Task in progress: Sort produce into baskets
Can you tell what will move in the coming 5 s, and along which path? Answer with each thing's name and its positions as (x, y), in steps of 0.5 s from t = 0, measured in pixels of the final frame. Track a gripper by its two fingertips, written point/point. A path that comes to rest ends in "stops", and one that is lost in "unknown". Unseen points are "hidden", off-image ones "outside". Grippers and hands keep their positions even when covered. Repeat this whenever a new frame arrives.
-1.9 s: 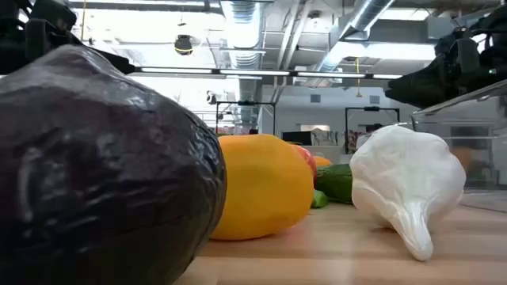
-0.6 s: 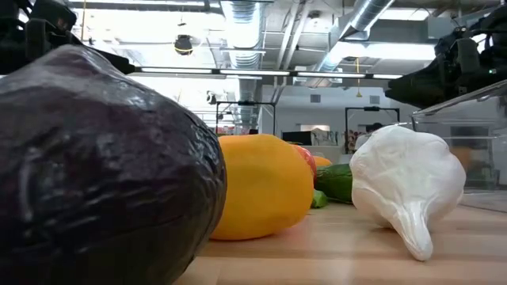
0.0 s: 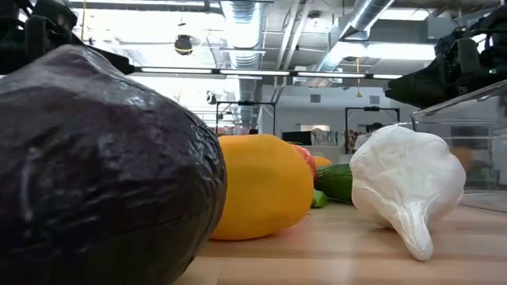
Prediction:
robot's left gripper: (134, 69)/(129, 63) (133, 80)/(135, 70) (132, 74)/(135, 59) (148, 37)/(153, 24) (184, 60)/(191, 63) (174, 108)/(183, 111) (164, 141)/(169, 149) (161, 151)/(160, 162) (153, 159)/(151, 170) (158, 160)/(157, 168) (171, 144)/(172, 149)

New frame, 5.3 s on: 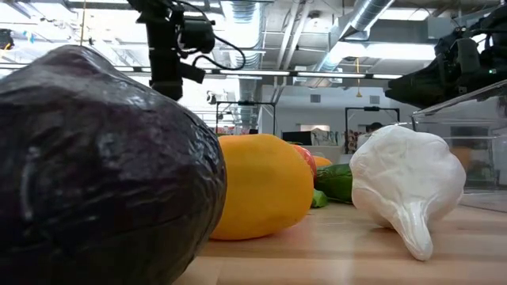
robot's left gripper: (169, 118)/(169, 125) (138, 111)/(146, 118) (127, 135)/(139, 142) (130, 139)/(141, 146) (141, 126)/(155, 131) (192, 110)/(201, 104) (201, 135)/(207, 132) (199, 156)/(204, 159) (200, 156)/(204, 158) (211, 146)/(213, 149) (202, 165)/(204, 170)

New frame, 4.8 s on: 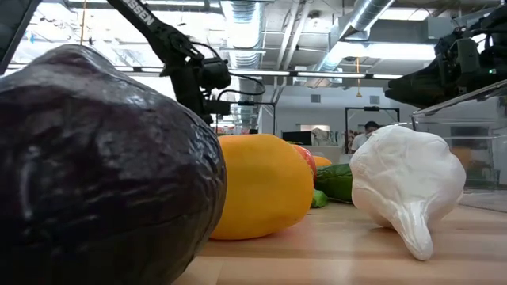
robot's left gripper: (206, 157)/(209, 162) (202, 165)/(204, 169) (198, 155)/(199, 159) (179, 129)/(180, 132) (151, 118)/(155, 120) (125, 136)/(132, 140) (120, 142)/(126, 146) (124, 136)/(133, 138) (141, 121)/(151, 117) (127, 114)/(144, 108) (122, 109)/(146, 106)

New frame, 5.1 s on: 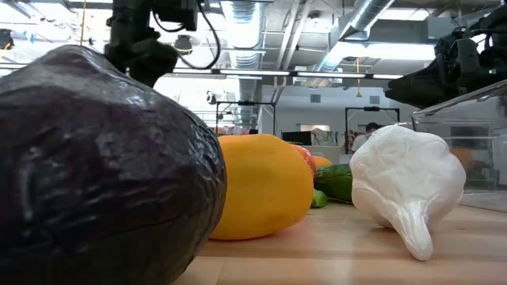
green fruit: hidden hidden hidden hidden hidden hidden (11, 71) (0, 74) hidden hidden hidden
robot's left gripper: (112, 114)/(138, 113) (100, 150)/(127, 152) (96, 176)/(116, 179) (103, 184)/(115, 185) (135, 164)/(143, 163) (106, 99)/(110, 94) outside outside outside outside (107, 53)/(50, 24)

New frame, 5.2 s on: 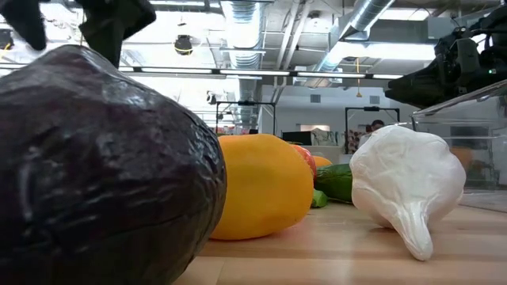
robot's left gripper: (109, 72)/(40, 49) (87, 154)/outside (78, 186)/outside (62, 187)/(16, 192) (95, 71)/(53, 57) outside outside outside (102, 38)/(85, 19) (145, 67)/(157, 59) (125, 92)/(145, 87)

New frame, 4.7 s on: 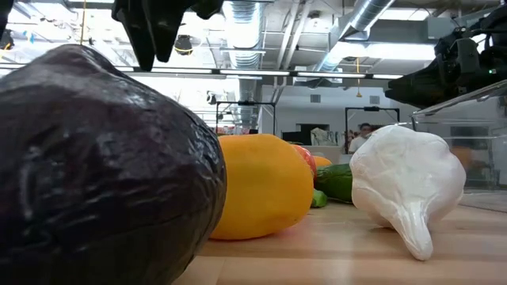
yellow lemon: hidden hidden hidden hidden hidden (197, 116) (262, 92) (326, 46) (352, 14) (364, 15) (375, 23)
robot's left gripper: (147, 70)/(161, 61) (125, 113)/(149, 111) (120, 157)/(148, 158) (116, 174)/(144, 175) (124, 174)/(138, 175) (180, 127)/(189, 123) (262, 92)/(272, 84) (329, 41)/(341, 28) (346, 10)/outside (361, 11)/outside (368, 22)/(382, 9)
robot's right gripper: (387, 88)/(384, 97) (387, 88)/(384, 97) (387, 88)/(384, 97) (387, 88)/(384, 97) (387, 88)/(384, 97) (387, 87)/(384, 98) (387, 82)/(384, 99) (404, 41)/(388, 67) (422, 6)/(397, 36) (409, 13)/(387, 40) (394, 23)/(375, 47)

